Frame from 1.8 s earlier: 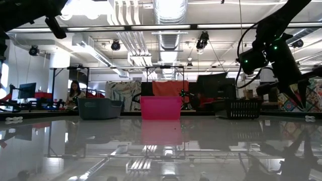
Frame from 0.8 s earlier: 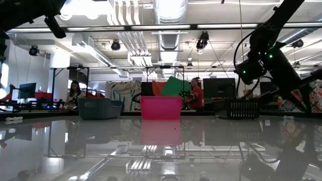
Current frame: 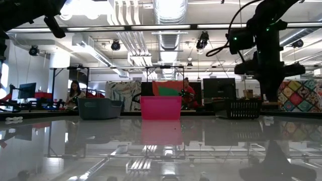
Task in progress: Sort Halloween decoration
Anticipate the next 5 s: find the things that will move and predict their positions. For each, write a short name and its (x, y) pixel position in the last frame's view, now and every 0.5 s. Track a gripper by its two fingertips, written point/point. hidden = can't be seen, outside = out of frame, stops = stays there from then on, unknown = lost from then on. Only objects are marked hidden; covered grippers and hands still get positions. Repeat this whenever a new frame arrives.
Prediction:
small white toy bone: (269, 118) (258, 119) (250, 119) (248, 119) (247, 119) (247, 119) (247, 119) (247, 119) hidden hidden hidden
robot's right gripper: (275, 100)/(275, 100) (270, 101)/(272, 102) (246, 110)/(254, 110) (239, 122)/(246, 121) (238, 119)/(238, 119) (253, 111)/(253, 110) (244, 112)/(242, 111) (245, 114)/(241, 113) (249, 126)/(246, 125) (213, 94)/(213, 94) (232, 91)/(232, 91)

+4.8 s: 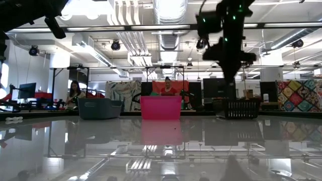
robot's left gripper: outside outside outside (88, 13)/(88, 13) (79, 7)/(79, 7) (74, 5)/(74, 5) outside (74, 72)/(74, 72) (31, 89)/(31, 89) (18, 101)/(18, 101) (12, 106)/(12, 106)
robot's right gripper: (222, 82)/(222, 82) (231, 94)/(234, 94) (220, 71)/(220, 73) (239, 63)/(239, 64) (252, 44)/(250, 46) (253, 44)/(251, 46) (239, 31)/(238, 34) (229, 38)/(228, 40) stops

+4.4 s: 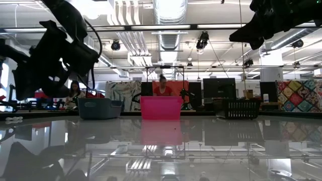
small white toy bone: (12, 119) (12, 119) (12, 119) (12, 119) (12, 119) (12, 119) (12, 119) (12, 119) (12, 119) (31, 119) (50, 119)
robot's left gripper: (16, 98)/(16, 98) (13, 106)/(13, 106) (8, 108)/(8, 108) (20, 105)/(20, 105) (23, 92)/(23, 92) (20, 97)/(20, 97) (12, 112)/(12, 112) (25, 115)/(25, 115) (17, 117)/(17, 117) (20, 115)/(20, 115) (28, 109)/(28, 109)

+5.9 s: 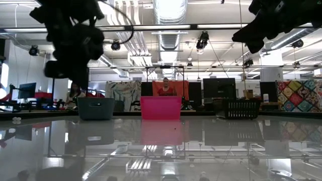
small white toy bone: (118, 121) (156, 121) (191, 121) (201, 120) (185, 120) (184, 120) (183, 120) hidden hidden hidden hidden
robot's left gripper: (79, 93)/(79, 93) (113, 50)/(113, 50) (106, 48)/(106, 48) (103, 52)/(103, 52) (101, 56)/(101, 56) (103, 55)/(103, 55) (103, 55)/(103, 55) (104, 54)/(104, 54) (105, 54)/(105, 54) (105, 54)/(105, 54) (74, 75)/(74, 75)
robot's right gripper: (232, 40)/(231, 41) (216, 61)/(215, 63) (220, 96)/(221, 98) (220, 118)/(224, 118) (224, 124)/(229, 122) (188, 103)/(187, 103) (184, 122)/(183, 120) (183, 124)/(183, 124) (207, 92)/(207, 92) (235, 105)/(237, 105) (226, 93)/(231, 94)

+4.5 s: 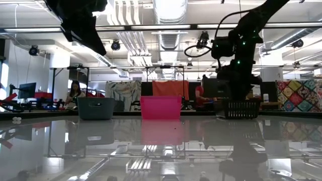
robot's left gripper: (105, 54)/(105, 54) (74, 75)/(74, 75) (31, 89)/(31, 89) (35, 105)/(35, 105) (45, 108)/(45, 108) (27, 107)/(27, 107) (32, 109)/(32, 109) (14, 98)/(14, 98) (18, 105)/(18, 105) (12, 111)/(12, 111) (20, 110)/(20, 110)
robot's right gripper: (235, 105)/(237, 105) (226, 93)/(231, 94) (212, 68)/(216, 71) (212, 58)/(215, 63) (214, 54)/(216, 59) (216, 54)/(217, 59) (220, 56)/(219, 60) (220, 56)/(219, 60) (220, 56)/(218, 59) (223, 57)/(220, 59) (226, 56)/(223, 59)

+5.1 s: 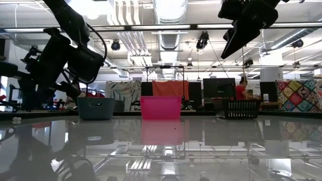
small white toy bone: (17, 119) (17, 119) (17, 119) (17, 119) (18, 118) (17, 116) (19, 116) (32, 108) (69, 82) (147, 53) (211, 59)
robot's left gripper: (20, 110)/(21, 110) (13, 110)/(20, 111) (11, 115)/(18, 117) (14, 121)/(18, 122) (16, 119)/(20, 120) (15, 112)/(18, 113) (17, 113)/(20, 114) (23, 112)/(23, 112) (51, 85)/(51, 85) (135, 50)/(135, 50) (210, 49)/(210, 49)
robot's right gripper: (226, 56)/(223, 59) (228, 57)/(224, 60) (230, 60)/(227, 63) (232, 61)/(228, 64) (232, 61)/(228, 64) (232, 61)/(228, 64) (232, 61)/(228, 64) (232, 61)/(228, 64) (233, 62)/(230, 65) (258, 57)/(254, 61) (261, 19)/(260, 27)

